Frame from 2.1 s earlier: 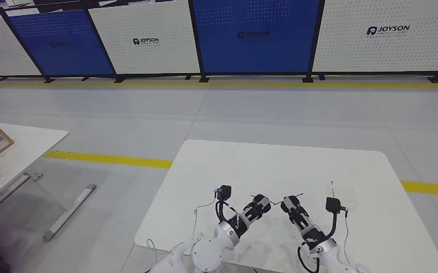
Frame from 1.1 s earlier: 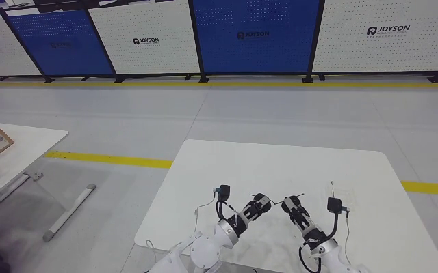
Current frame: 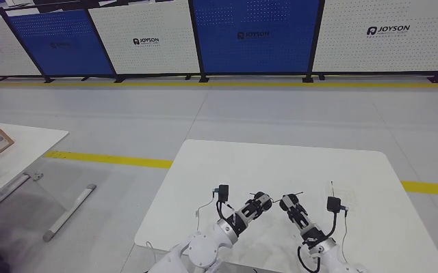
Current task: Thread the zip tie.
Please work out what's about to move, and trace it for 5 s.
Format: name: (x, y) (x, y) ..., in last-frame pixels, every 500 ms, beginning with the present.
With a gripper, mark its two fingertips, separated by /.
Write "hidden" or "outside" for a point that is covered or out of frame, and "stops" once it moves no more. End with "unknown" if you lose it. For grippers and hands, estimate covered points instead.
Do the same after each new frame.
black zip tie: (287, 197) (293, 197) (296, 196) (294, 196) (294, 196) (294, 195) (294, 196) (291, 197) stops
robot's right gripper: (283, 195)/(283, 195) (288, 195)/(288, 195) (292, 194)/(292, 194) (289, 195)/(289, 195) (290, 194)/(290, 194) (287, 194)/(287, 194) (289, 194)/(289, 194) (286, 195)/(286, 195) stops

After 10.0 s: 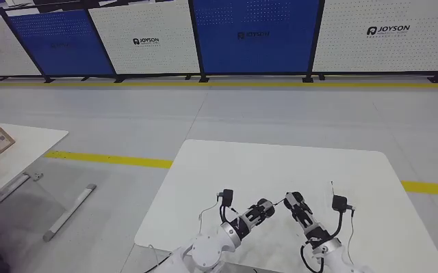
black zip tie: (264, 205) (263, 205) (262, 206) (261, 206) (261, 206) (261, 205) (261, 204) (261, 204) (262, 204) (261, 202) (257, 193)
black zip tie: (285, 198) (283, 198) (283, 198) (283, 199) (284, 199) (285, 199) (285, 198) (285, 199) (284, 199) (282, 195) (275, 182)
robot's left gripper: (272, 201)/(272, 201) (272, 201)/(272, 200) (273, 201)/(273, 201) (269, 205)/(273, 198) (268, 201)/(270, 199) (267, 200)/(268, 198) (267, 199)/(267, 198) (267, 200)/(268, 198) (268, 199)/(268, 199) (265, 196)/(265, 196) (260, 187)/(260, 187)
robot's right gripper: (286, 192)/(288, 194) (284, 193)/(284, 193) (283, 193)/(283, 193) (284, 194)/(284, 194) (287, 195)/(287, 195) (289, 194)/(289, 194) (288, 193)/(288, 193) (289, 193)/(289, 193) (285, 194)/(286, 194) (286, 191)/(290, 195) (293, 197)/(299, 204)

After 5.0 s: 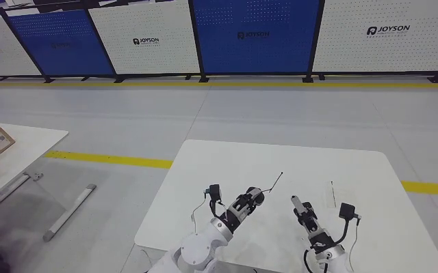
black zip tie: (257, 193) (257, 193) (259, 195) (261, 196) (265, 199) (266, 200) (267, 201) (269, 205) stops
black zip tie: (275, 182) (274, 182) (276, 184) (279, 186) (284, 189) (286, 189) (287, 191) (289, 195) stops
robot's left gripper: (260, 187)/(260, 187) (259, 188)/(259, 187) (261, 189)/(261, 189) (264, 192)/(264, 191) (267, 194)/(267, 193) (269, 194)/(269, 194) (270, 196)/(270, 196) (273, 199)/(273, 198) (275, 201)/(275, 200) (274, 199)/(274, 199) (273, 198)/(273, 197)
robot's right gripper: (293, 197)/(299, 204) (285, 207)/(307, 207) (282, 207)/(307, 205) (278, 218)/(308, 206) (275, 216)/(306, 202) (279, 209)/(310, 200) (277, 206)/(290, 200) (274, 205)/(287, 199) (275, 203)/(285, 199) (279, 201)/(280, 201) (275, 206)/(287, 199)

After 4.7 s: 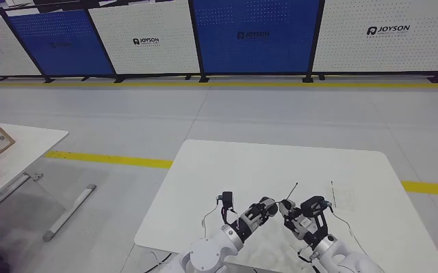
black zip tie: (270, 205) (270, 205) (270, 205) (270, 205) (270, 205) (270, 205) (270, 205) (270, 205) (269, 204) (267, 201) (263, 197)
black zip tie: (289, 195) (288, 196) (287, 198) (287, 199) (289, 197) (291, 196) (290, 196) (286, 197) (285, 197) (282, 198) (277, 196)
robot's left gripper: (274, 198)/(274, 198) (273, 198)/(273, 198) (274, 200)/(274, 199) (273, 198)/(273, 198) (272, 197)/(272, 197) (273, 197)/(273, 197) (274, 200)/(274, 199) (273, 199)/(274, 199) (274, 197)/(274, 197) (273, 195)/(273, 195) (267, 189)/(267, 189)
robot's right gripper: (278, 203)/(279, 203) (276, 205)/(288, 199) (280, 202)/(283, 201) (280, 203)/(280, 203) (279, 203)/(280, 203) (278, 204)/(287, 200) (278, 202)/(284, 199) (280, 201)/(280, 201) (278, 203)/(278, 203) stops

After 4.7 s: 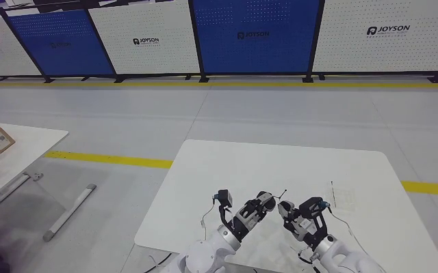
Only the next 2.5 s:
black zip tie: (266, 199) (262, 195) (258, 190) (249, 187) (240, 187) (235, 186)
black zip tie: (280, 198) (275, 195) (270, 191) (260, 188) (250, 188) (244, 188)
robot's left gripper: (271, 192)/(271, 192) (265, 188)/(265, 188) (265, 189)/(265, 189) (247, 181)/(247, 181) (235, 181)/(235, 180) (235, 181)/(235, 180)
robot's right gripper: (277, 204)/(278, 204) (277, 205)/(278, 205) (278, 203)/(281, 201) (321, 205)/(344, 199) (367, 206)/(382, 209) (367, 206)/(382, 209)

